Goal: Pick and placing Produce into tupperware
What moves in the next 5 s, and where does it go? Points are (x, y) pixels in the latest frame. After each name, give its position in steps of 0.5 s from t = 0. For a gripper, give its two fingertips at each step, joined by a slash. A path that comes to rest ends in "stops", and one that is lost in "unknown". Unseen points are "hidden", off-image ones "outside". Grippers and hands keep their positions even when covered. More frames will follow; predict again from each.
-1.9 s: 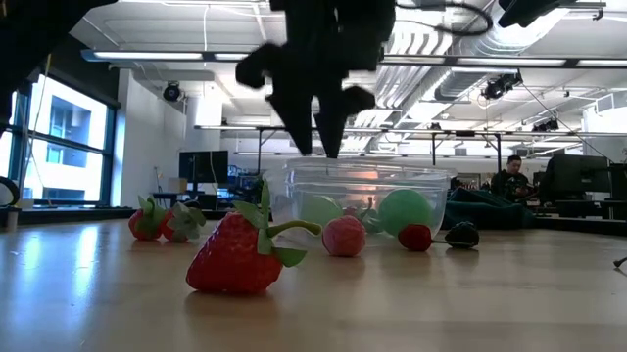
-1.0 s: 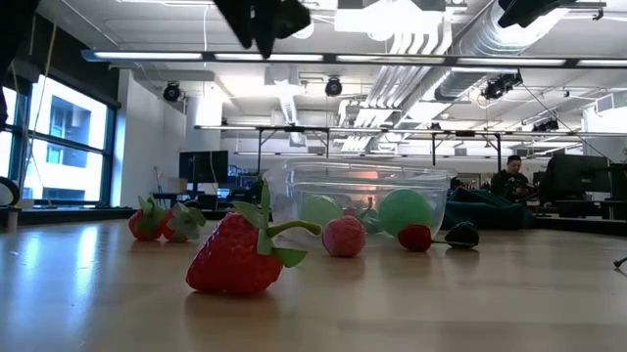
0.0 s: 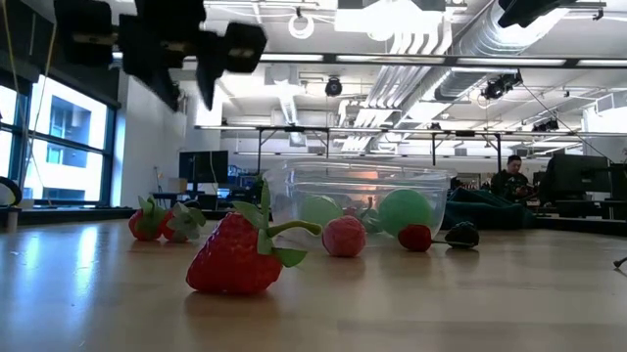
red strawberry with pale green leaves: (182, 223) (182, 223) (182, 223) (182, 223) (183, 223) (186, 223) (189, 223) (202, 186) (299, 69) (321, 123) (323, 174)
robot's left gripper: (211, 111)/(183, 111) (224, 164)/(192, 165) (218, 185)/(165, 183) (204, 219)/(158, 217) (202, 229)/(162, 228) (200, 229)/(168, 228) (206, 228)/(176, 227) (217, 192)/(189, 188) (308, 77)/(288, 76) (338, 106)/(325, 106) (328, 181)/(313, 182)

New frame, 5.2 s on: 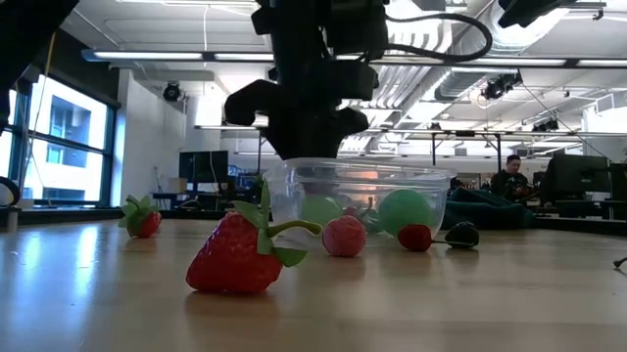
robot's left gripper: (325, 186)/(310, 187) (331, 186)/(316, 187) (332, 186)/(309, 186) (303, 104)/(288, 94) (248, 77)/(234, 68) (184, 128)/(165, 120) (147, 164)/(153, 153) (165, 164)/(180, 155) (172, 163)/(188, 153) (124, 185)/(155, 181) (133, 198)/(165, 195)

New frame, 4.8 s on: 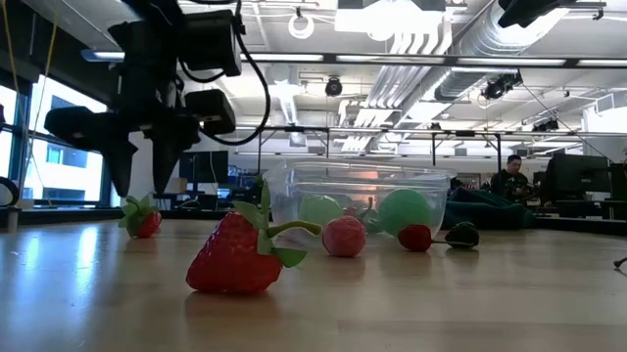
red strawberry with bright green leaves: (141, 219) (141, 219) (141, 219) (141, 219) (140, 219) (145, 214) (173, 188) (202, 162) (263, 122) (305, 128) (320, 171)
robot's left gripper: (129, 195)/(160, 192) (132, 205)/(174, 201) (129, 215)/(171, 212) (128, 221)/(165, 219) (126, 226)/(162, 225) (131, 226)/(157, 225) (132, 226)/(160, 224) (178, 194)/(202, 189) (266, 112)/(283, 100) (310, 151)/(330, 141) (312, 182)/(334, 173)

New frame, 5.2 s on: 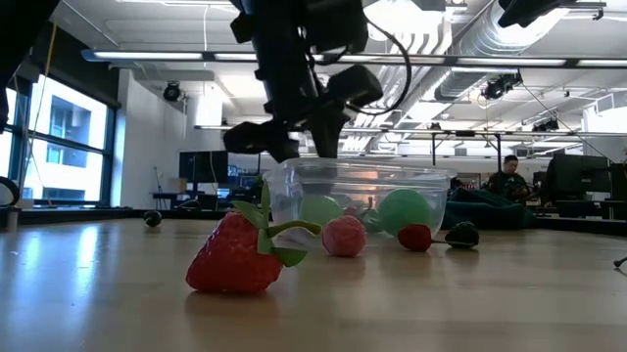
robot's left gripper: (309, 188)/(331, 181) (311, 196)/(331, 189) (310, 197)/(341, 186) (297, 150)/(324, 137) (191, 119)/(211, 119) (164, 144)/(184, 145) (146, 181)/(166, 180) (150, 209)/(172, 207) (145, 208)/(168, 208) (141, 213)/(165, 214) (140, 217)/(164, 218)

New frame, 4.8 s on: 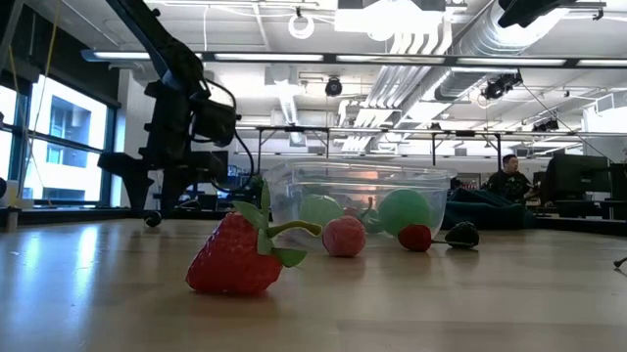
small dark cherry: (152, 219) (152, 219) (152, 219) (152, 219) (151, 219) (161, 209) (211, 161) (266, 107) (309, 119) (314, 172) hidden
robot's left gripper: (140, 217)/(164, 217) (143, 218)/(168, 219) (141, 219)/(166, 221) (140, 223)/(164, 224) (145, 223)/(157, 224) (144, 223)/(157, 224) (167, 196)/(178, 196) (261, 115)/(271, 111) (305, 127)/(318, 121) (306, 182)/(319, 178) (309, 182)/(326, 177)

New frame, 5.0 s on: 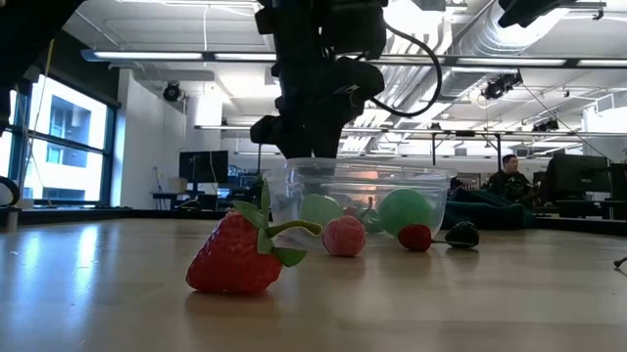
robot's left gripper: (309, 182)/(326, 177) (310, 176)/(334, 162) (303, 127)/(321, 113) (280, 121)/(279, 118) (291, 118)/(283, 117) (290, 90)/(283, 88) (273, 26)/(266, 23) outside outside (223, 43)/(153, 23) (278, 112)/(240, 95)

